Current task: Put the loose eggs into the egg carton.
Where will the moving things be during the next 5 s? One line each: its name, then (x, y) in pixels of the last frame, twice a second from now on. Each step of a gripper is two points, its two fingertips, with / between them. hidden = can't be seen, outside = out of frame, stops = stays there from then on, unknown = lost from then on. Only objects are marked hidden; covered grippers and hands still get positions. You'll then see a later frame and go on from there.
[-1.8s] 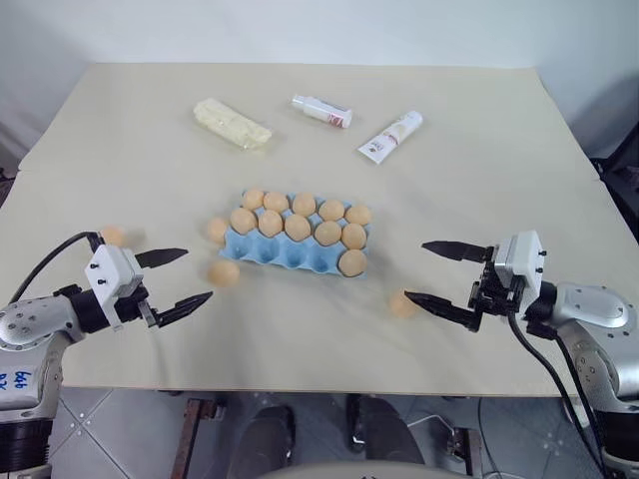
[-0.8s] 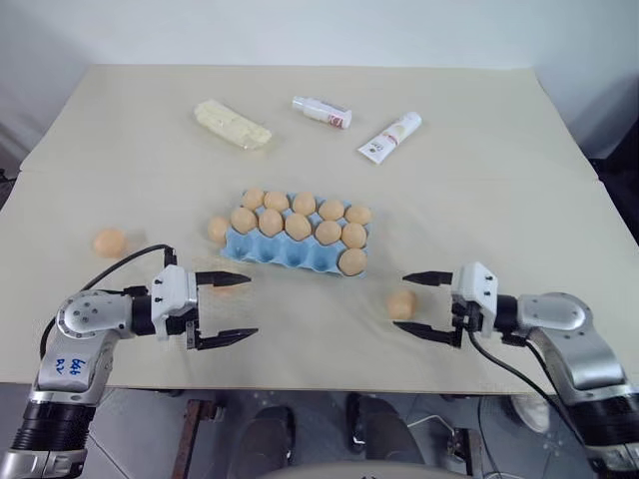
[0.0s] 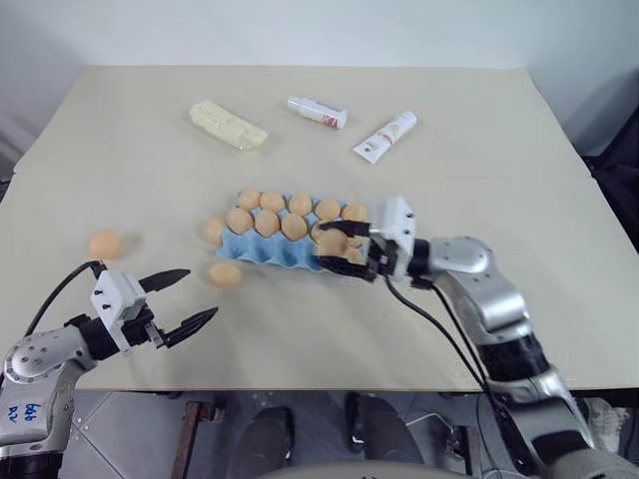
brown egg: (332, 243) (319, 256) (322, 256) (323, 256) stops
brown egg: (226, 274) (223, 282) (225, 276) (223, 277) (229, 260) (268, 245) (294, 249) stops
brown egg: (215, 231) (214, 233) (217, 232) (219, 231) (227, 228) (226, 228) (221, 229) (223, 229) (221, 229) (217, 224) (221, 211)
brown egg: (106, 244) (103, 244) (106, 243) (108, 242) (118, 238) (119, 237) (112, 239) (113, 238) (112, 240) (112, 241) (117, 238)
left gripper: (191, 271)/(219, 307) (184, 271)/(214, 306) (162, 270)/(195, 299) (197, 262)/(227, 284) (239, 240)/(259, 260) (278, 225)/(294, 251) (243, 223)/(266, 258) (164, 245)/(199, 272) (171, 230)/(207, 248) (193, 215)/(227, 230) (192, 216)/(225, 230)
right gripper: (318, 227)/(316, 259) (307, 223)/(294, 269) (361, 247)/(352, 298) (378, 255)/(369, 309) (374, 253)/(364, 307) (374, 249)/(362, 302) (371, 247)/(358, 299) (365, 245)/(353, 298) stops

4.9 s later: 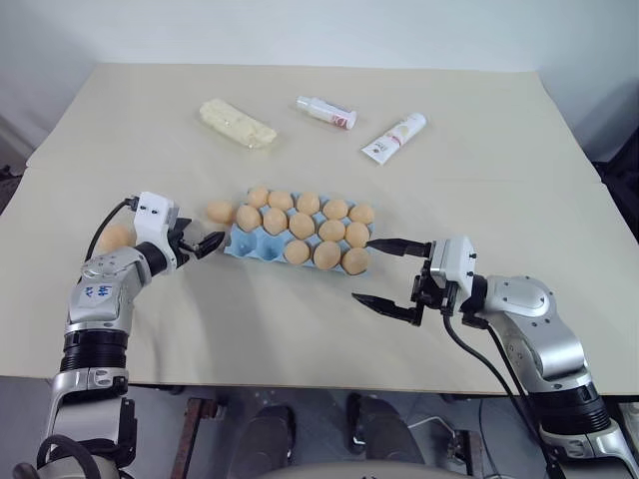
brown egg: (221, 212) (223, 208) (225, 205) (227, 198) (233, 186) (236, 182) (235, 186) (230, 194) (230, 192) (224, 176) (235, 183)
left gripper: (192, 220)/(225, 233) (192, 204)/(227, 218) (193, 188)/(229, 203) (212, 183)/(243, 196) (220, 195)/(242, 204) (213, 184)/(242, 195) (212, 177)/(246, 188) (220, 180)/(251, 183) (222, 184)/(252, 185) (215, 170)/(245, 175) (229, 171)/(255, 189)

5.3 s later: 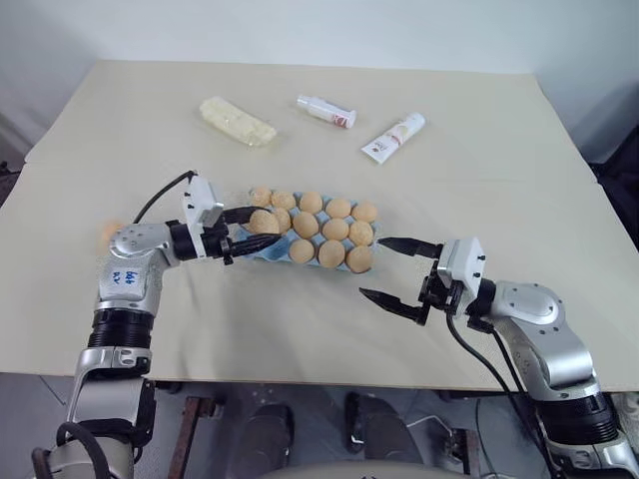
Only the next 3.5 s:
brown egg: (264, 224) (271, 234) (273, 242) (274, 246) (270, 247) stops
brown egg: (115, 235) (111, 237) (112, 236) (113, 236) (105, 238) (110, 237) (169, 241) (228, 245)
left gripper: (267, 209)/(282, 237) (195, 242)/(224, 258) (97, 280)/(144, 282) (31, 287)/(90, 280) (69, 231)/(119, 229) (99, 227)/(128, 226) (154, 221)/(182, 236) (210, 216)/(237, 246)
right gripper: (377, 241)/(358, 289) (367, 237)/(352, 289) (354, 233)/(344, 289) (341, 234)/(334, 291) (348, 235)/(337, 289) (351, 235)/(338, 286) (358, 237)/(342, 288) (364, 239)/(346, 289)

